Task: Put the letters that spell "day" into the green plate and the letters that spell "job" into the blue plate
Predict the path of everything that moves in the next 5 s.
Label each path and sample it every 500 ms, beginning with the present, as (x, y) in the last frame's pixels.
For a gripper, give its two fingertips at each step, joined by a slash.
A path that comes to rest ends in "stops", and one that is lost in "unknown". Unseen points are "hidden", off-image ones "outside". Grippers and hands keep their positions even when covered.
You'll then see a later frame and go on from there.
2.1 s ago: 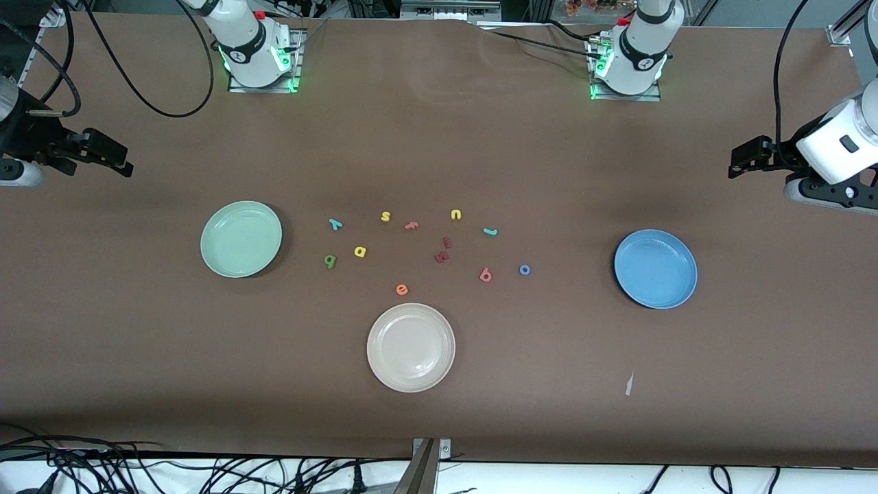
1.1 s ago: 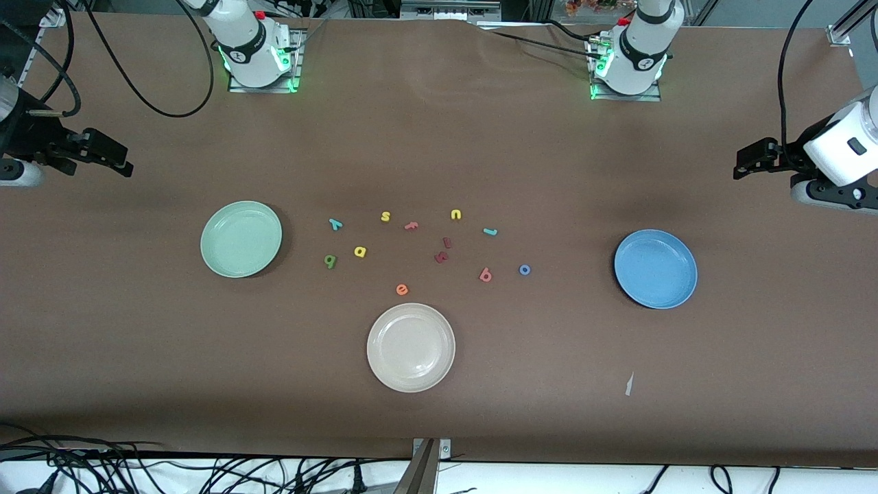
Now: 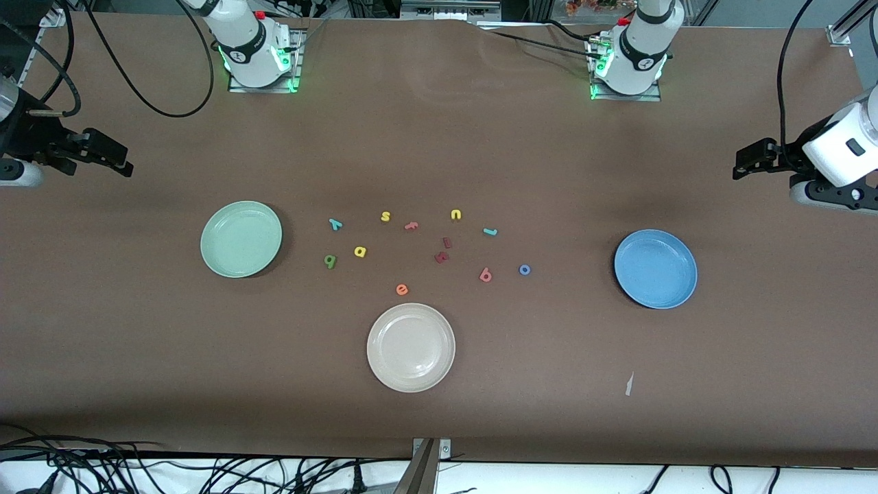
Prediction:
robot's right gripper: (76, 170)/(128, 172) (76, 170)/(128, 172) (76, 170)/(128, 172) (76, 170)/(128, 172) (76, 170)/(128, 172) (76, 170)/(128, 172) (76, 170)/(128, 172) (76, 170)/(128, 172) (76, 170)/(128, 172) (83, 173)/(135, 175) (122, 199)/(170, 200)

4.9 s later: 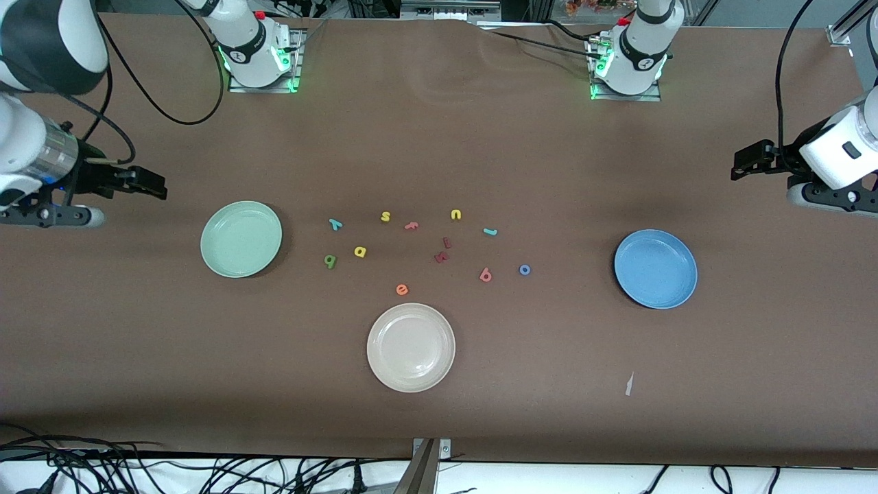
green letter d: (331, 261) (331, 261) (331, 261) (331, 261) (321, 260) (301, 259) (280, 257) (264, 253) hidden hidden hidden
robot's left gripper: (733, 175)/(785, 184) (700, 194)/(748, 203) (615, 230)/(657, 235) (550, 252)/(589, 255) (514, 264)/(550, 264) (511, 266)/(543, 266) (515, 268)/(537, 268) (522, 269)/(532, 269) (540, 272)/(551, 272) (616, 261)/(627, 265) (642, 255)/(660, 267)
robot's right gripper: (114, 194)/(163, 195) (176, 227)/(221, 228) (255, 259)/(292, 269) (300, 263)/(326, 275) (315, 254)/(339, 265) (326, 257)/(336, 262) (303, 257)/(313, 261) (250, 247)/(260, 250) (242, 242)/(271, 250) (292, 237)/(325, 252) (335, 239)/(366, 255)

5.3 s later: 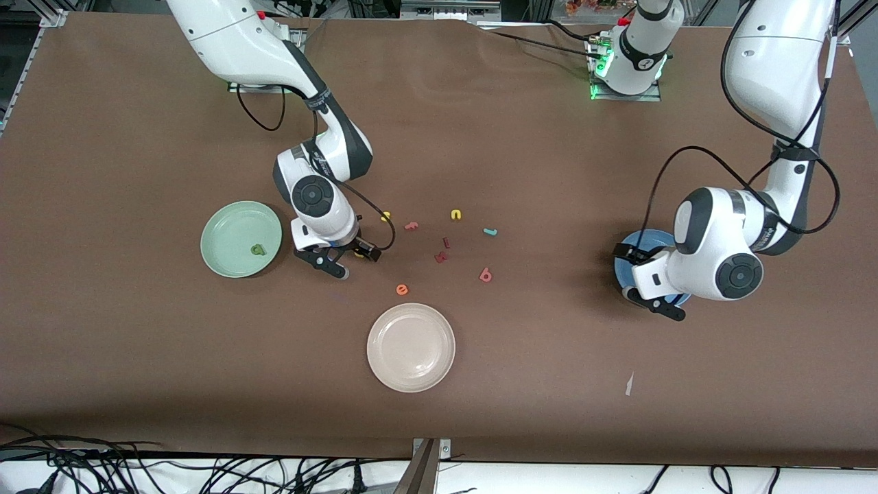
yellow letter a: (359, 251) (359, 251) (350, 261) (285, 255) (263, 239) (242, 223) stops
robot's left gripper: (620, 253)/(652, 268) (563, 248)/(600, 251) (516, 239)/(550, 230) (486, 242)/(510, 218) (485, 247)/(501, 218) (487, 248)/(499, 218) (483, 247)/(491, 217) (483, 245)/(486, 228) (484, 241)/(485, 237) (489, 241)/(491, 238) (527, 247)/(530, 244)
robot's right gripper: (339, 241)/(369, 257) (356, 246)/(373, 255) (347, 257)/(355, 262) (276, 247)/(286, 250) (236, 219)/(246, 221) (228, 211)/(252, 217) (273, 206)/(305, 220) (312, 212)/(335, 227) (322, 217)/(340, 230) (328, 219)/(342, 229) (328, 222)/(339, 229)

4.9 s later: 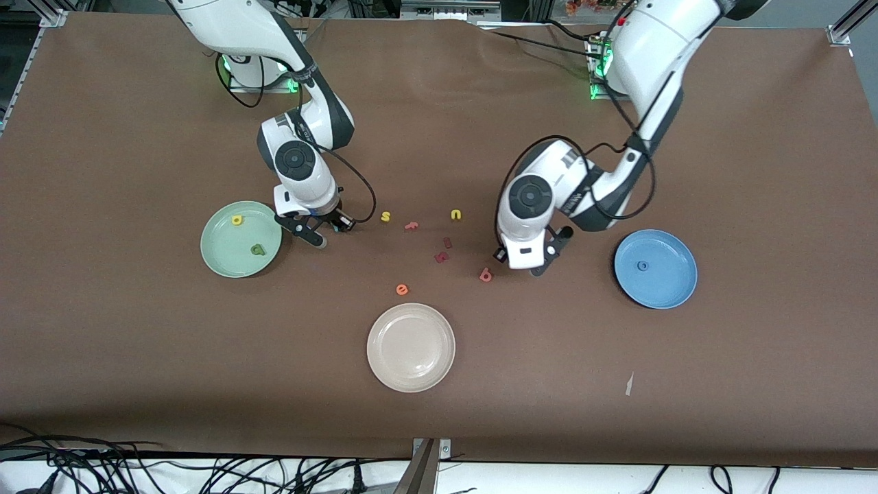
teal letter y: (335, 224) (287, 231) (268, 232) stops
robot's left gripper: (511, 247)/(514, 243) (574, 250)/(579, 248) (628, 255)/(633, 256) (648, 254)/(657, 258) (612, 261)/(645, 270) (532, 271)/(569, 273) (485, 266)/(520, 271) (478, 271)/(513, 277) (472, 276)/(506, 280) (475, 276)/(495, 279) (479, 278)/(491, 279)
robot's right gripper: (330, 222)/(342, 229) (276, 225)/(290, 231) (241, 222)/(263, 229) (210, 219)/(251, 229) (122, 204)/(173, 208) (101, 202)/(153, 206) (81, 206)/(132, 209) (57, 178)/(111, 180) (73, 181)/(127, 181) (67, 181)/(121, 182) (72, 187)/(125, 188)

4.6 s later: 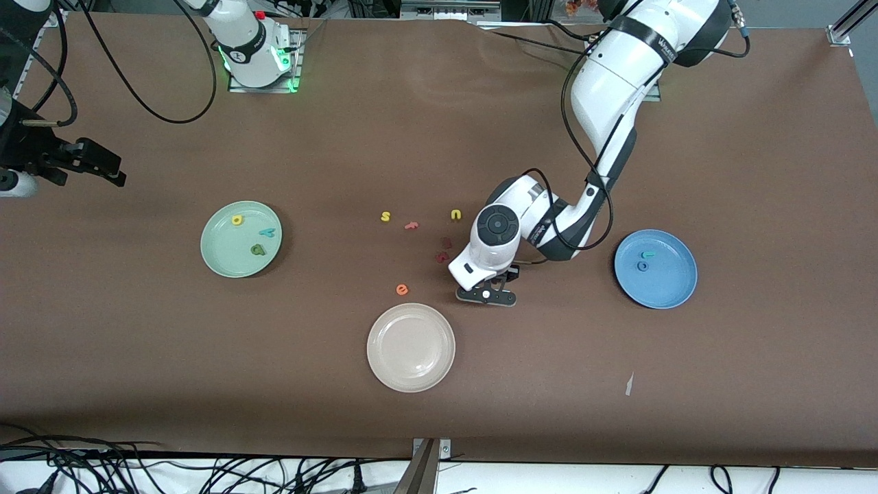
robot's left gripper: (476, 276)/(494, 279) (479, 278)/(491, 279) (489, 285)/(501, 286) (552, 280)/(564, 283) (621, 267)/(632, 274) (655, 257)/(667, 268) (659, 256)/(691, 279) (675, 256)/(714, 273) (729, 243)/(778, 255) (725, 229)/(777, 234) (734, 179)/(793, 186)
robot's right gripper: (67, 181)/(121, 182) (73, 188)/(126, 189) (72, 188)/(125, 189) (72, 188)/(125, 189) (72, 188)/(125, 189) (72, 188)/(125, 189) (72, 188)/(125, 189) (73, 188)/(126, 189) (75, 188)/(128, 188) (75, 188)/(128, 188) (89, 187)/(143, 186)

